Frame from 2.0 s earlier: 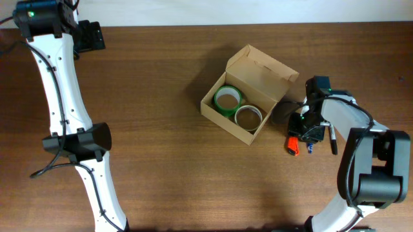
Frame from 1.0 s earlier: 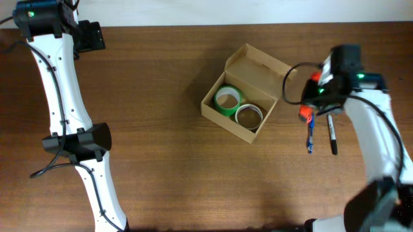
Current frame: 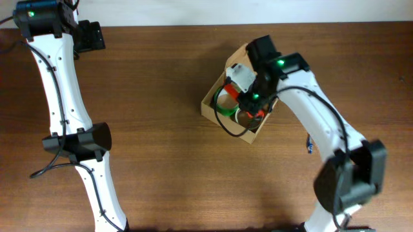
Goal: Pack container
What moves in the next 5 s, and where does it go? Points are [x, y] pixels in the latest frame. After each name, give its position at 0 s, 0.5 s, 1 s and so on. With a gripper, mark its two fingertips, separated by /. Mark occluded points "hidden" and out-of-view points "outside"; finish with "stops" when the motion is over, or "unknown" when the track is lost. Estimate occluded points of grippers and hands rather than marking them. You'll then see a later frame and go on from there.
orange utility knife: [244, 102] [240, 108] [235, 116] [230, 122] hidden hidden [230, 126] stops
robot's right gripper: [243, 106]/[245, 105] [242, 109]/[244, 107] [233, 120]/[235, 119] [230, 127]/[232, 124] [226, 116]/[233, 107] [271, 83]/[287, 72] [339, 113]/[363, 117] [314, 125]/[331, 129] [309, 130]/[324, 133] [306, 135]/[318, 136] [310, 135]/[311, 135]

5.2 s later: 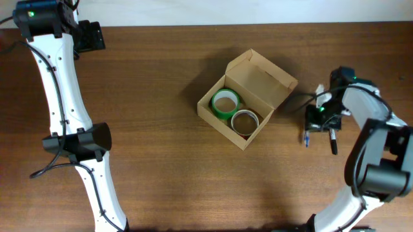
blue pen: [308, 126] [313, 77] [241, 97] hidden hidden hidden hidden hidden hidden hidden hidden
robot's right gripper: [307, 129]/[308, 129] [307, 81]/[307, 81] [241, 98]/[242, 98] [232, 113]/[232, 113] [227, 121]/[227, 121] [224, 130]/[226, 128] [221, 115]/[226, 110] [286, 77]/[298, 71] [342, 115]/[357, 114] [327, 126]/[336, 126] [329, 129]/[330, 129]

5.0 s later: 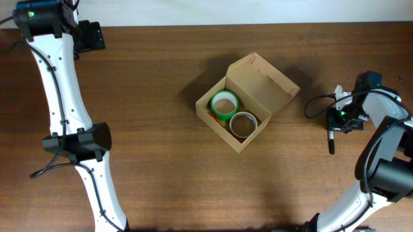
black and white marker: [331, 134] [339, 107] [277, 86] [233, 103] [231, 117] hidden hidden hidden hidden hidden hidden
cardboard box with hinged lid: [247, 102] [247, 102] [247, 102] [247, 102] [247, 102] [246, 103] [245, 104] [245, 104] [245, 104] [245, 104] [237, 100]
robot's left gripper: [61, 51]/[97, 44] [61, 51]/[97, 44] [61, 51]/[97, 44] [61, 51]/[97, 44] [61, 51]/[97, 44] [61, 51]/[97, 44] [61, 51]/[97, 44] [61, 51]/[97, 44] [61, 51]/[97, 44] [80, 47]/[101, 42] [97, 50]/[97, 50]
robot's right gripper: [329, 129]/[330, 129] [339, 98]/[340, 98] [260, 67]/[261, 66] [226, 105]/[226, 105] [222, 112]/[222, 112] [218, 127]/[220, 126] [214, 117]/[220, 112] [238, 57]/[247, 51] [345, 48]/[357, 50] [310, 117]/[313, 118] [275, 101]/[275, 101]

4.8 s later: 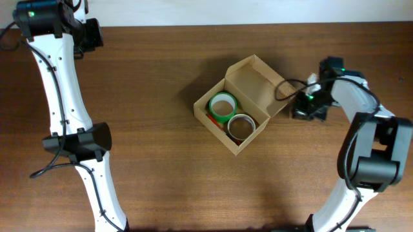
cardboard box with hinged lid: [245, 104] [226, 95] [221, 95] [221, 95] [221, 95] [221, 95] [218, 91] [216, 89] [215, 90] [214, 92] [214, 95]
green tape roll: [223, 107] [210, 108] [206, 110] [206, 110] [206, 110] [206, 110] [204, 110] [203, 110] stops
thin white-rimmed tape roll: [241, 127] [237, 115] [233, 114] [233, 114] [233, 114] [233, 114] [232, 112] [230, 111] stops
robot's left gripper: [94, 45]/[94, 45] [112, 60]/[112, 60] [163, 60]/[163, 60] [181, 74]/[181, 74] [196, 78]/[196, 78] [197, 78]/[197, 78] [197, 77]/[197, 77] [196, 74]/[196, 74] [195, 62]/[195, 62] [195, 66]/[195, 66] [198, 59]/[198, 59]
robot's right gripper: [291, 115]/[291, 115] [255, 90]/[255, 90] [258, 87]/[258, 87] [259, 81]/[259, 81] [258, 78]/[258, 78] [261, 80]/[261, 80] [251, 79]/[251, 79] [244, 69]/[244, 69] [244, 60]/[244, 60] [245, 53]/[245, 53] [245, 49]/[245, 49]

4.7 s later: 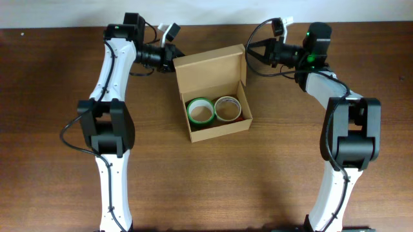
cardboard box with hinged lid: [214, 93] [214, 96] [215, 99] [215, 100] [215, 100] [215, 101] [215, 101] [216, 107] [217, 111] stops
robot's left gripper: [195, 63]/[195, 63] [203, 62]/[203, 62] [204, 64]/[204, 64] [210, 68]/[210, 68] [210, 68]/[210, 68] [210, 68]/[210, 68] [209, 69]/[209, 69] [209, 80]/[209, 80] [195, 88]/[195, 88] [189, 97]/[189, 97] [199, 98]/[199, 98]
robot's right gripper: [245, 48]/[245, 48] [245, 46]/[245, 46] [242, 41]/[242, 41] [241, 38]/[241, 38] [242, 31]/[242, 31] [247, 3]/[247, 3] [259, 15]/[259, 15] [241, 54]/[241, 54] [248, 81]/[248, 81] [246, 99]/[246, 99] [251, 95]/[251, 95]

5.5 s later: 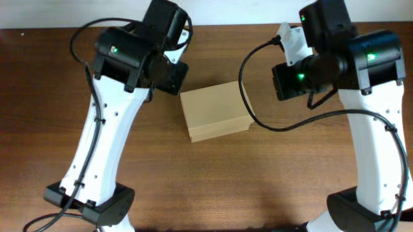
robot's left gripper: [168, 76]/[168, 76] [171, 55]/[171, 55] [167, 85]/[167, 85] [194, 113]/[194, 113] [198, 129]/[198, 129] [199, 117]/[199, 117] [183, 111]/[183, 111] [171, 120]/[171, 120] [181, 108]/[181, 108] [188, 100]/[189, 100] [178, 98]/[178, 98]
robot's right gripper: [275, 84]/[275, 84] [288, 72]/[288, 72] [265, 103]/[265, 103] [251, 104]/[251, 104] [245, 114]/[245, 114] [243, 104]/[243, 104] [258, 92]/[258, 92] [263, 93]/[263, 93] [260, 97]/[260, 97] [258, 104]/[258, 104] [258, 97]/[258, 97]

